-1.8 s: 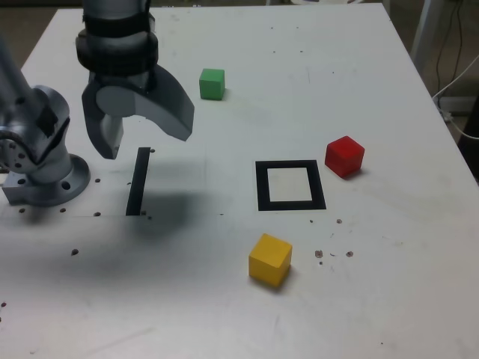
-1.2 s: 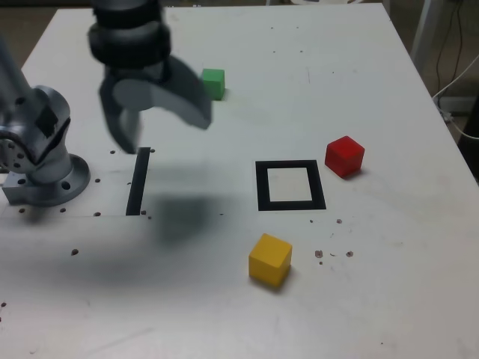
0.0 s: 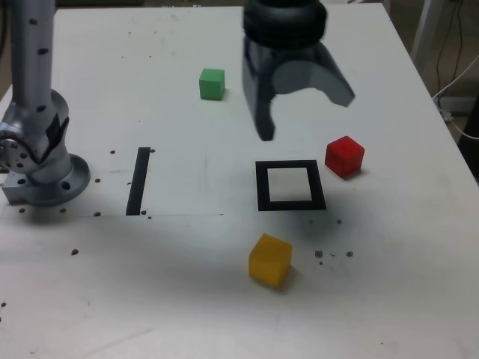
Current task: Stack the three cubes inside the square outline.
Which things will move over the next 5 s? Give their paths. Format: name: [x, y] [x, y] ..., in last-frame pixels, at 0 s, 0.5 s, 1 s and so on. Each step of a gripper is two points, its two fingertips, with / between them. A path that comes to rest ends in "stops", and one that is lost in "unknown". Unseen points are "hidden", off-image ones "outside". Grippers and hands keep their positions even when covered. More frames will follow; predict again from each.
red cube: [345, 156] [345, 156] [345, 156] [346, 156] [347, 156] [341, 150] [306, 147] [279, 161] [283, 168] [286, 174] [287, 176]
gripper: [337, 121]/[267, 128] [366, 139]/[308, 150] [377, 151]/[326, 163] [369, 154]/[326, 165] [353, 157]/[328, 163] [345, 158]/[327, 162] [292, 136]/[273, 137] [285, 164]/[264, 165] [302, 179]/[275, 180] [329, 170]/[268, 173] [323, 154]/[255, 157]

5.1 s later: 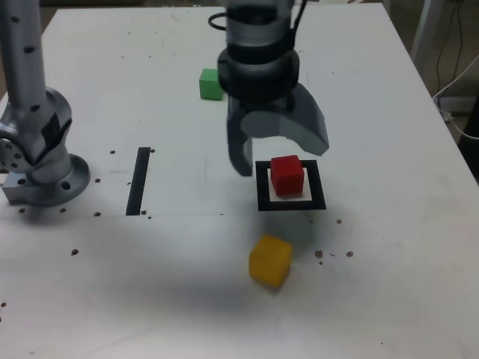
yellow cube: [270, 260] [270, 260] [270, 260] [270, 260] [267, 259] [259, 246] [273, 194] [287, 143] [289, 154] stops
gripper: [323, 159]/[252, 161] [317, 238]/[247, 223] [300, 263]/[241, 241] [299, 277]/[246, 255] [290, 271]/[254, 257] [268, 259]/[247, 250] [289, 181]/[266, 177] [294, 146]/[273, 147] [296, 157]/[276, 158] [311, 155]/[280, 157] [331, 153]/[273, 155]

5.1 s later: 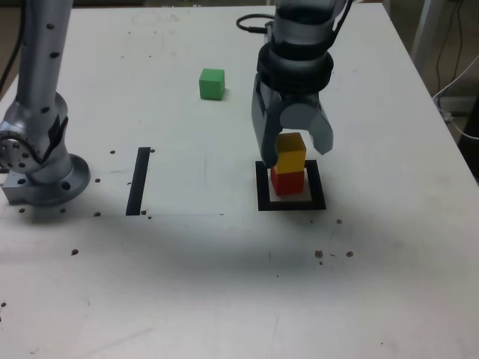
green cube: [212, 84] [212, 84] [212, 84] [212, 84] [212, 84] [212, 84] [212, 84] [213, 84] [221, 79] [234, 70] [247, 61]
gripper: [334, 150]/[271, 153] [328, 138]/[262, 140] [312, 102]/[246, 99] [267, 69]/[206, 62] [250, 54]/[195, 52] [239, 68]/[191, 62] [233, 87]/[193, 80] [232, 97]/[202, 91] [226, 89]/[209, 86] [239, 70]/[220, 67] [262, 72]/[238, 70]

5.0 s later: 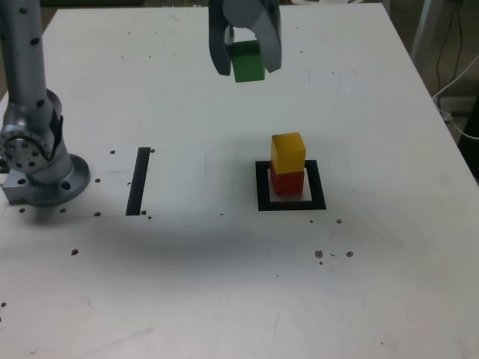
green cube: [247, 61] [263, 89] [279, 117] [290, 124] [295, 129] stops
gripper: [262, 72]/[238, 70] [277, 102]/[253, 103] [288, 126]/[264, 125] [300, 133]/[277, 133] [336, 139]/[277, 137] [328, 139]/[261, 134] [280, 90]/[207, 89] [207, 136]/[138, 129] [171, 160]/[106, 154] [181, 149]/[118, 146] [184, 161]/[119, 160]

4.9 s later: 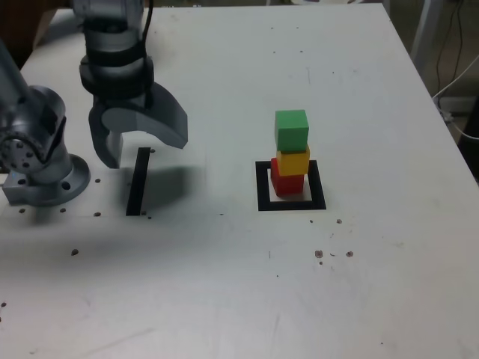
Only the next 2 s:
gripper: [184, 158]/[119, 156] [183, 163]/[117, 161] [188, 159]/[122, 158] [200, 145]/[137, 145] [200, 140]/[137, 141]

